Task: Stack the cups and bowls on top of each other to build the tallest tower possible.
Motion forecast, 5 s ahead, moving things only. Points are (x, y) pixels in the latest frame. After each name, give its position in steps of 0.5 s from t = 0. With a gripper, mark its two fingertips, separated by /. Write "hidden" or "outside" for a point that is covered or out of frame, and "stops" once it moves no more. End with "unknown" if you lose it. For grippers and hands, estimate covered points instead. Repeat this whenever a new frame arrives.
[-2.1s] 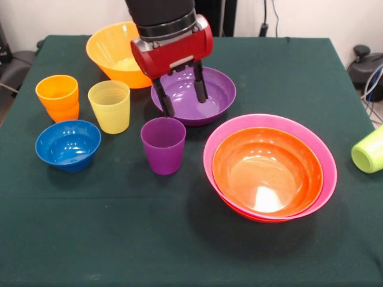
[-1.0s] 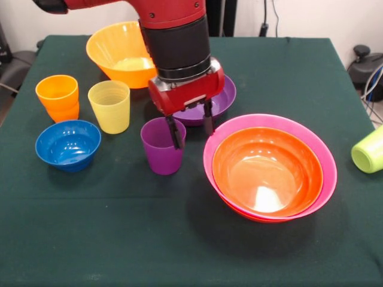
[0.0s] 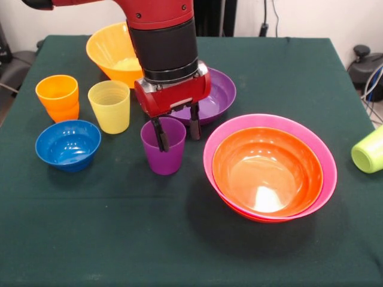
purple cup: (163, 146) (163, 146) (163, 146) (163, 146) (163, 146) (163, 146) (163, 146) (163, 146) (163, 146) (165, 145) (173, 144)
gripper: (196, 138)/(173, 147) (197, 137)/(174, 147) (187, 135)/(163, 144) (147, 127)/(121, 134) (132, 127)/(105, 133) (136, 127)/(110, 134) (147, 119)/(122, 126) (154, 115)/(130, 123) (162, 119)/(138, 127) (180, 123)/(158, 132) (195, 131)/(174, 141)

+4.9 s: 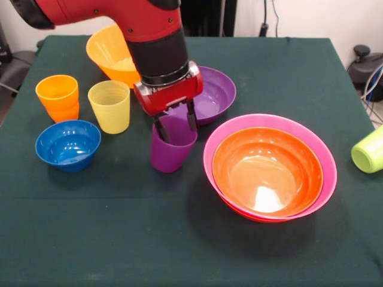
purple cup: (172, 143) (175, 145) (173, 147) (172, 149) (165, 154) (155, 153) (152, 147) (150, 144) (151, 140) stops
gripper: (193, 130)/(172, 139) (198, 137)/(177, 147) (195, 142)/(173, 151) (193, 143)/(172, 153) (186, 149)/(163, 158) (172, 142)/(148, 151) (167, 140)/(144, 149) (168, 138)/(145, 147) (167, 130)/(144, 139) (167, 129)/(145, 137) (163, 134)/(140, 142)

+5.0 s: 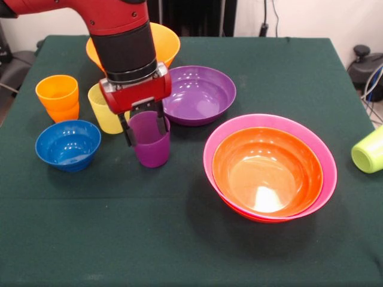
purple cup: (150, 138) (159, 138) (158, 138) (158, 138) (158, 138) (160, 139) (164, 139) (175, 131) (208, 98) (248, 49) (290, 25)
gripper: (163, 133)/(140, 142) (159, 142)/(136, 150) (159, 142)/(137, 152) (150, 141)/(128, 150) (153, 145)/(133, 154) (160, 148)/(141, 157) (151, 154)/(151, 154) (161, 149)/(161, 149) (199, 111)/(199, 111) (227, 60)/(227, 60) (279, 38)/(279, 38)

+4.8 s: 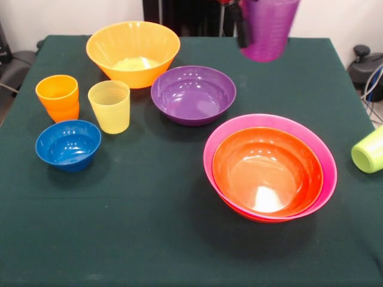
purple cup: (269, 24) (311, 26) (315, 37) (296, 61) (285, 87) (279, 108) (278, 123) (282, 130) (294, 133) (305, 135) (304, 137)
gripper: (260, 39)/(260, 39) (303, 44)/(303, 44) (299, 56)/(299, 56) (281, 81)/(281, 81) (270, 108)/(270, 108) (266, 127)/(266, 127) (265, 142)/(265, 142) (269, 149)/(269, 149) (283, 152)/(283, 152) (291, 153)/(291, 153) (289, 157)/(289, 157)

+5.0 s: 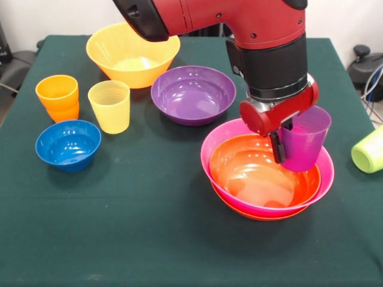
purple cup: (304, 138) (297, 144) (288, 157) (287, 161) (285, 161) (285, 163) (284, 165) (282, 166) (281, 167) (279, 167) (270, 164)
gripper: (290, 156)/(290, 156) (285, 161)/(285, 161) (275, 173)/(275, 173) (272, 179)/(272, 179) (272, 180)/(272, 180) (271, 180)/(271, 180) (270, 182)/(270, 182) (268, 183)/(268, 183) (267, 184)/(267, 184) (265, 184)/(265, 184) (260, 184)/(260, 184)

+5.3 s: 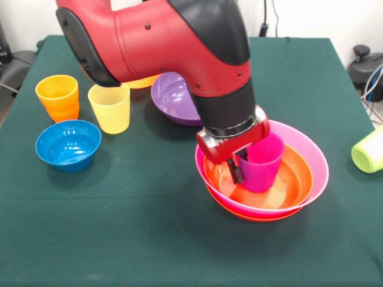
purple cup: (260, 161) (248, 157) (247, 155) (247, 155) (249, 154) (254, 150) (265, 146) (267, 146) (268, 151) (271, 169) (274, 180)
gripper: (247, 179)/(247, 179) (235, 174)/(235, 174) (234, 172)/(234, 172) (234, 172)/(234, 172) (235, 171)/(235, 172) (240, 168)/(240, 168) (251, 164)/(251, 164) (254, 163)/(254, 163) (254, 167)/(254, 167) (256, 187)/(256, 187) (259, 197)/(259, 197)

